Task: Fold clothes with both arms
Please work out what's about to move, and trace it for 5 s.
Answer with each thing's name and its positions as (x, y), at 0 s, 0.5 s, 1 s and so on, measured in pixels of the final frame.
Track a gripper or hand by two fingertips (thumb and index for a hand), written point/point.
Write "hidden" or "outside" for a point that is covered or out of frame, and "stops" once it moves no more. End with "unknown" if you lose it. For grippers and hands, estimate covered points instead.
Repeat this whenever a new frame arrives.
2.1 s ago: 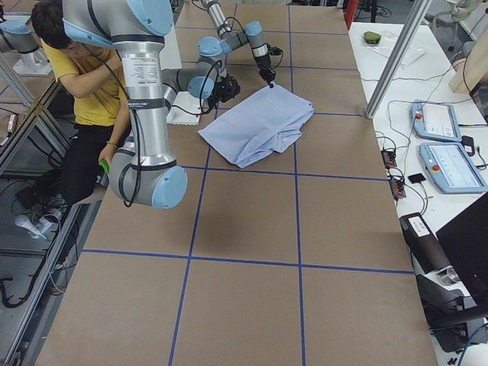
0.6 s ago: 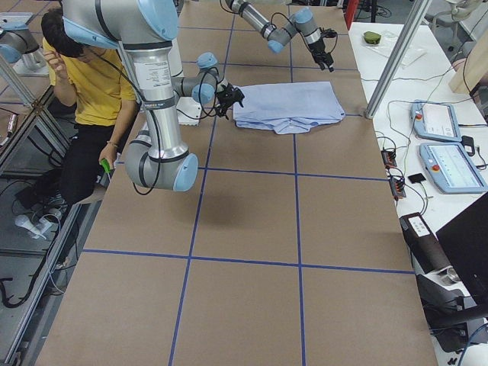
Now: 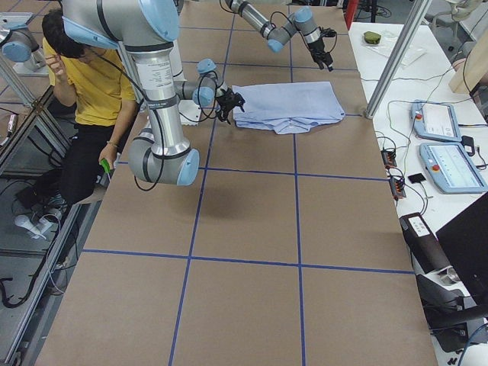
light blue shirt: (287, 107) (287, 107) (287, 107) (287, 107) (287, 108) (286, 108) (285, 108) (284, 109) (283, 109) (275, 109) (258, 111)
green-handled tool: (107, 169) (107, 169) (107, 169) (107, 169) (105, 169) (101, 171) stops
hand on the left: (57, 55)/(46, 56) (59, 56)/(48, 58) (61, 57)/(51, 60) (62, 59)/(53, 60) (67, 64)/(60, 65) (77, 74)/(76, 77) (85, 81)/(89, 85) (92, 85)/(98, 89) (99, 88)/(107, 92) (102, 86)/(112, 90) (99, 103)/(109, 108)
hand on the right: (100, 161)/(109, 169) (100, 161)/(109, 169) (100, 161)/(109, 169) (100, 161)/(109, 169) (98, 161)/(107, 169) (92, 161)/(102, 169) stops
robot's left gripper: (323, 69)/(331, 71) (322, 69)/(330, 71) (322, 69)/(330, 70) (321, 67)/(329, 68) (286, 68)/(293, 68) (246, 81)/(254, 82) (230, 87)/(238, 89) (224, 89)/(232, 91) (228, 91)/(228, 91) (225, 81)/(226, 81) (220, 62)/(220, 62)
robot's right gripper: (243, 113)/(230, 124) (248, 113)/(236, 124) (248, 117)/(242, 123) (244, 118)/(244, 119) (240, 116)/(239, 116) (238, 115)/(238, 115) (238, 115)/(237, 115) (237, 115)/(237, 116) (237, 117)/(236, 118) (231, 111)/(230, 111) (213, 94)/(213, 95)

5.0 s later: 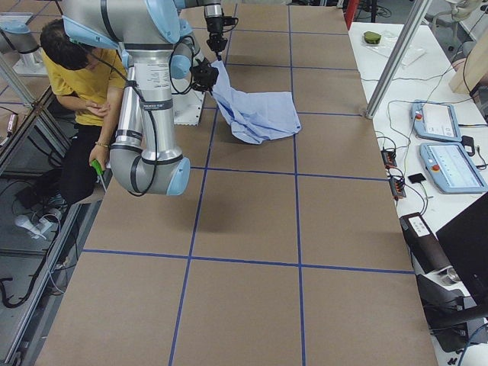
light blue shirt: (257, 111) (256, 114) (258, 115) (262, 117) stops
hand on the left: (99, 104)/(108, 109) (96, 114)/(101, 121) (91, 125)/(93, 133) (83, 137)/(85, 144) (86, 144)/(88, 151) (94, 147)/(95, 156) (99, 149)/(100, 159) outside outside outside outside
hand on the right: (90, 162)/(100, 170) (88, 161)/(98, 169) (88, 161)/(98, 169) (91, 161)/(101, 169) (94, 160)/(103, 169) (98, 160)/(104, 169) (100, 159)/(105, 169) outside outside outside outside
robot's left gripper: (219, 62)/(220, 62) (227, 57)/(227, 57) (260, 66)/(260, 66) (280, 77)/(280, 77) (289, 86)/(290, 86) (296, 80)/(303, 80) (297, 67)/(304, 69) (300, 41)/(300, 46) (307, 10)/(301, 18) outside/(299, 7) outside/(294, 7)
robot's right gripper: (213, 94)/(212, 95) (220, 91)/(219, 91) (251, 100)/(250, 100) (271, 115)/(271, 115) (286, 120)/(284, 121) (310, 120)/(300, 128) (320, 131)/(311, 145) (325, 157)/(322, 175) (322, 195)/(325, 218) (307, 220)/(312, 244) (299, 225)/(304, 250)

